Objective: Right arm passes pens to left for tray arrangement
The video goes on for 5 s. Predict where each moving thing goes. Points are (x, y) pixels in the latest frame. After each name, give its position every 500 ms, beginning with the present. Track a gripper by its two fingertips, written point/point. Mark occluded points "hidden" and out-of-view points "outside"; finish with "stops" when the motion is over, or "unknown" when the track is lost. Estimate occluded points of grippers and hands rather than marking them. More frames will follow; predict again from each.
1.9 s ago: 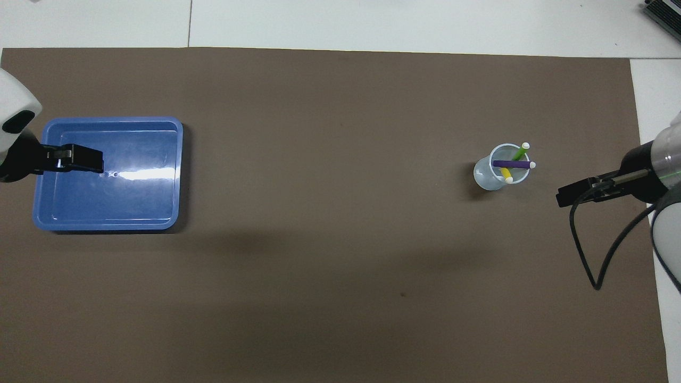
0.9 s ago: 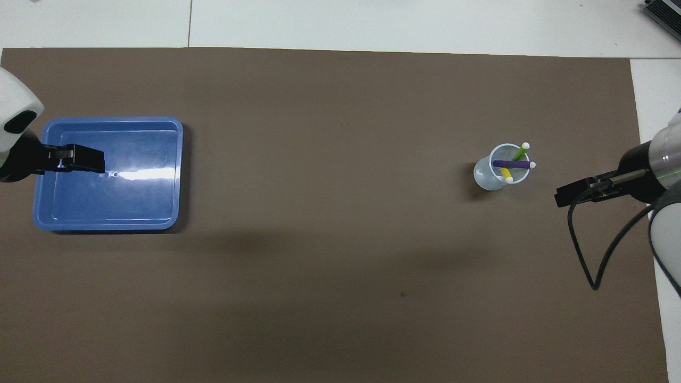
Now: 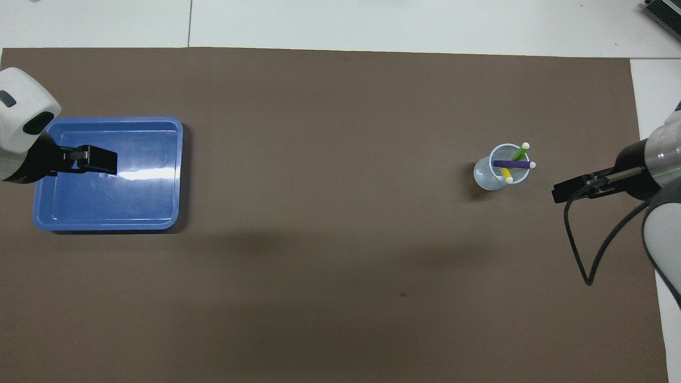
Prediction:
green pen: (515, 159) (515, 159) (515, 159) (515, 159) (515, 159) (515, 159) (515, 159) (515, 159) (515, 159) (516, 160) (531, 162)
robot's left gripper: (113, 163)/(56, 172) (115, 155)/(62, 177) (116, 151)/(68, 181) (142, 148)/(105, 189) (148, 142)/(131, 194) (160, 135)/(156, 190) (198, 127)/(201, 180) (210, 121)/(214, 173) (221, 123)/(225, 176) (223, 121)/(229, 173) (229, 119)/(237, 171)
robot's right gripper: (608, 186)/(557, 196) (608, 186)/(557, 196) (608, 187)/(557, 197) (608, 189)/(557, 199) (595, 177)/(547, 188) (567, 158)/(524, 168) (548, 143)/(509, 154) (536, 144)/(511, 152) (531, 146)/(515, 152) (525, 148)/(518, 150) (542, 142)/(534, 145)

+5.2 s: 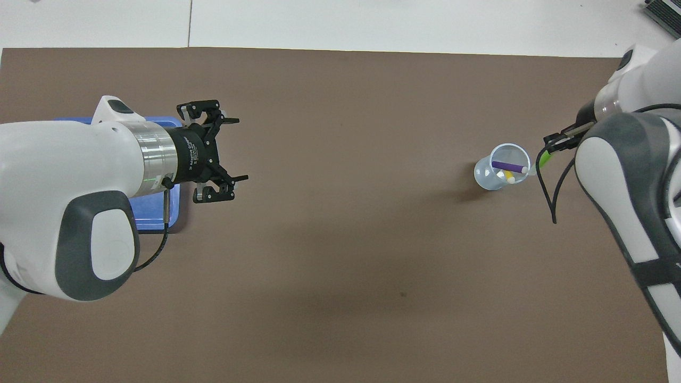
green pen: (541, 164) (544, 173) (463, 172) (406, 175) (387, 176) (376, 176) (368, 175) stops
robot's left gripper: (233, 121)/(242, 172) (242, 119)/(255, 170) (266, 127)/(281, 178) (309, 140)/(331, 190) (362, 163)/(382, 211) (370, 158)/(389, 202) (369, 159)/(386, 198) (363, 154)/(377, 187) (365, 164)/(372, 181) (358, 163)/(363, 177) (358, 162)/(364, 179)
robot's right gripper: (557, 145)/(548, 148) (571, 155)/(562, 158) (484, 156)/(476, 153) (424, 168)/(417, 162) (411, 170)/(405, 163) (399, 169)/(393, 162) (391, 169)/(385, 162) stops

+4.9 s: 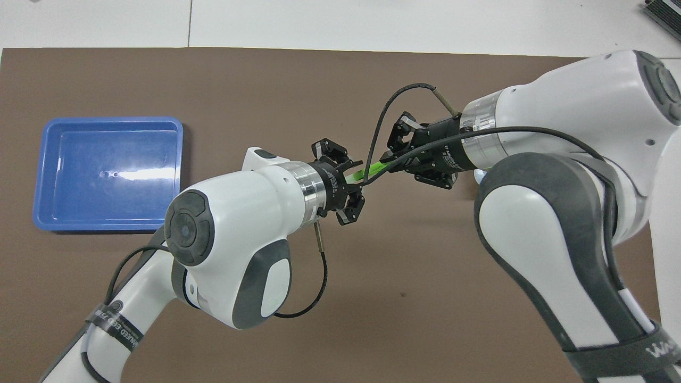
green pen: (365, 173) (365, 173) (365, 172) (365, 172) (365, 173) (341, 180) (276, 178) (202, 175) (157, 177) (149, 173) (149, 174)
robot's left gripper: (358, 161)/(365, 179) (360, 165)/(364, 177) (360, 166)/(363, 175) (360, 166)/(363, 175) (359, 165)/(362, 174) (339, 173)/(339, 182) (275, 166)/(273, 174) (202, 157)/(197, 163) (152, 160)/(145, 162) (152, 163)/(145, 163) (147, 167)/(140, 167)
robot's right gripper: (391, 167)/(385, 159) (391, 166)/(385, 159) (391, 167)/(385, 160) (391, 167)/(385, 160) (400, 175)/(379, 151) (420, 177)/(388, 149) (510, 165)/(464, 152) (594, 161)/(544, 159) (613, 161)/(562, 157) (620, 165)/(568, 161) (624, 168)/(573, 168)

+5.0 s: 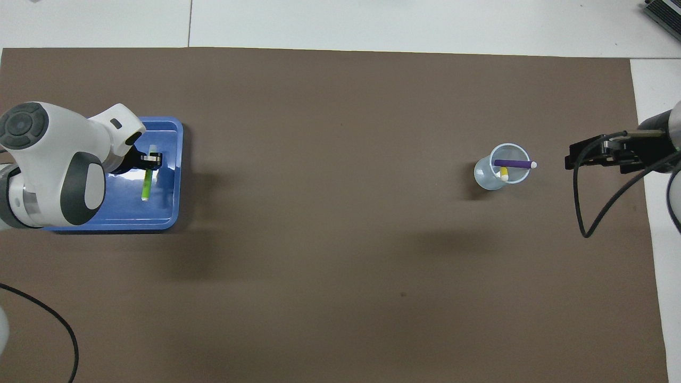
robot's left gripper: (147, 167)/(140, 167) (151, 172)/(144, 172) (156, 173)/(138, 174) (147, 165)/(128, 166) (173, 158)/(153, 164) (212, 151)/(192, 166) (269, 155)/(250, 180) (325, 151)/(311, 184) (347, 147)/(329, 192) (342, 133)/(328, 181) (328, 127)/(319, 176)
robot's right gripper: (624, 168)/(573, 167) (622, 172)/(571, 173) (621, 173)/(570, 174) (613, 177)/(562, 179) (610, 177)/(559, 179) (609, 177)/(559, 179) (609, 177)/(559, 179) (609, 177)/(559, 179) (608, 178)/(558, 180) (605, 170)/(556, 173) (581, 157)/(537, 160)

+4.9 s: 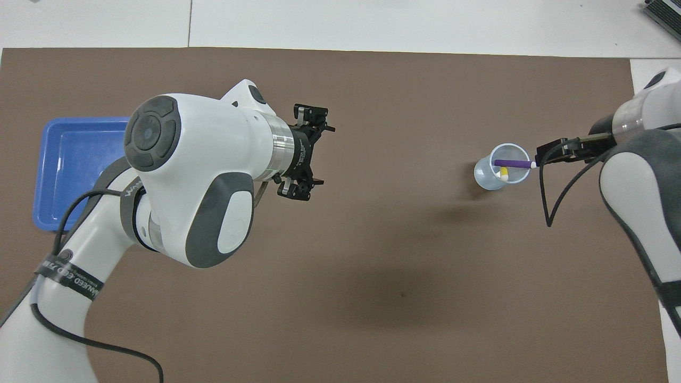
purple pen: (510, 164) (510, 164) (510, 164) (510, 164) (512, 164) (512, 164) (513, 163) (516, 162) (525, 160) (489, 161) (443, 164)
robot's left gripper: (329, 128)/(318, 176) (324, 121)/(320, 170) (314, 118)/(312, 167) (313, 117)/(311, 167) (313, 117)/(311, 166) (312, 119)/(311, 167) (312, 118)/(311, 167) (312, 118)/(310, 167) (312, 119)/(310, 167) (305, 112)/(310, 161) (321, 112)/(333, 161)
robot's right gripper: (584, 158)/(539, 161) (575, 153)/(534, 156) (553, 155)/(516, 158) (542, 159)/(520, 161) (538, 161)/(523, 162) (540, 162)/(522, 163) (534, 162)/(526, 163) (536, 159)/(529, 160) (555, 156)/(546, 156) (522, 159)/(513, 159) (465, 165)/(456, 161)

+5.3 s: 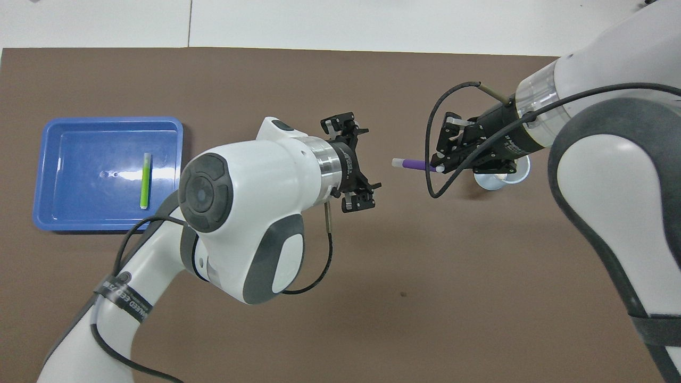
purple pen: (418, 165) (401, 166) (399, 167) (397, 167) (394, 166) (392, 168) (390, 169) (390, 168) (375, 169) (313, 174) (256, 170)
robot's left gripper: (358, 129)/(370, 178) (394, 154)/(404, 202) (395, 158)/(402, 192) (394, 157)/(402, 186) (392, 157)/(397, 175) (392, 159)/(396, 170) (391, 158)/(394, 168) (391, 157)/(393, 166) (374, 164)/(373, 173) (327, 166)/(323, 174) (245, 163)/(238, 169)
robot's right gripper: (442, 167)/(434, 162) (424, 168)/(415, 162) (424, 167)/(415, 162) (420, 167)/(411, 161) (419, 165)/(411, 159) (417, 164)/(409, 159) (417, 164)/(409, 158) (442, 167)/(407, 144) (551, 139)/(502, 127) (618, 163)/(566, 158) (636, 178)/(582, 172)

